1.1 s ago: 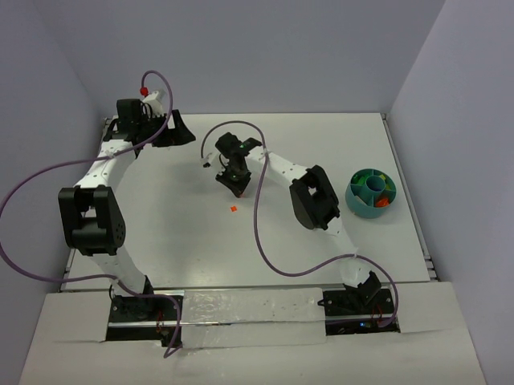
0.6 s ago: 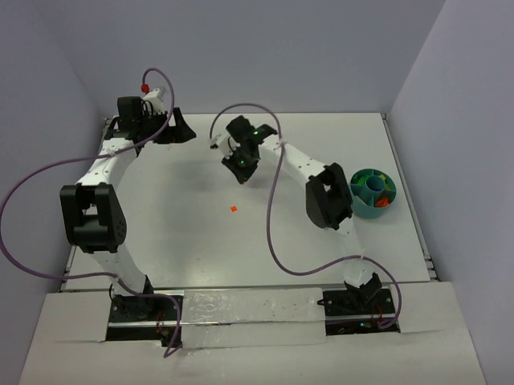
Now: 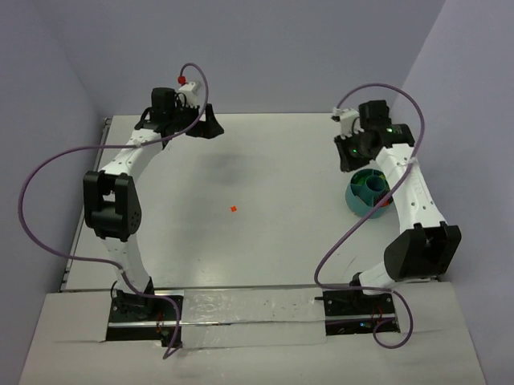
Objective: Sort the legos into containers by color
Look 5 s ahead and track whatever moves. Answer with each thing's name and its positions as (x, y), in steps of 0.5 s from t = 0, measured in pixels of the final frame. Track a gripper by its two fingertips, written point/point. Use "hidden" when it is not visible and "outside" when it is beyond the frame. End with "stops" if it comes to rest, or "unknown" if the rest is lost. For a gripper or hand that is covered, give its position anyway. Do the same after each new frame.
robot's left gripper: (205, 127)/(224, 130) (215, 129)/(233, 132) (212, 128)/(231, 131) (210, 131)/(230, 134) (210, 130)/(229, 133) (209, 132)/(228, 135) (208, 133)/(228, 136) (202, 134)/(220, 135) (183, 135)/(201, 133) (168, 143)/(186, 138) (165, 155)/(184, 150)
robot's right gripper: (344, 169)/(347, 168) (385, 201)/(389, 201) (388, 188)/(391, 187) (386, 194)/(389, 193) (383, 197)/(387, 196) (379, 197)/(393, 192) (376, 195)/(389, 190) (341, 166)/(352, 158) (244, 185)/(247, 177) (235, 210)/(242, 203) (228, 211)/(245, 201)

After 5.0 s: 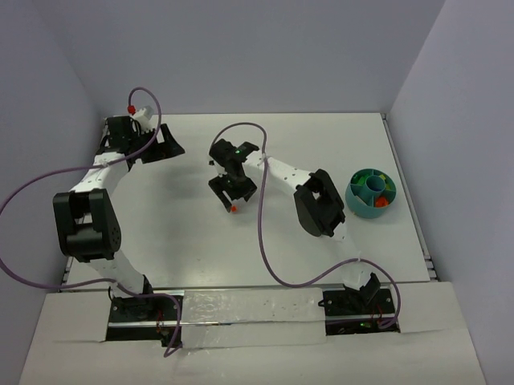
small orange lego: (234, 209) (234, 209) (234, 207) (237, 205) (267, 168) hidden hidden (390, 193) (390, 193) hidden hidden
robot's left gripper: (165, 155)/(184, 150) (163, 154)/(182, 149) (163, 155)/(182, 150) (163, 155)/(182, 150) (183, 141)/(202, 142) (205, 131)/(223, 135) (210, 129)/(228, 133) (210, 131)/(228, 134) stops
robot's right gripper: (228, 211)/(245, 201) (226, 212)/(240, 205) (232, 209)/(240, 205) (236, 207)/(239, 205) (282, 153)/(285, 152) (366, 168)/(370, 167) (388, 191)/(392, 190) (386, 195)/(390, 193) (383, 196)/(392, 193) (381, 194)/(394, 189) (375, 183)/(400, 175)

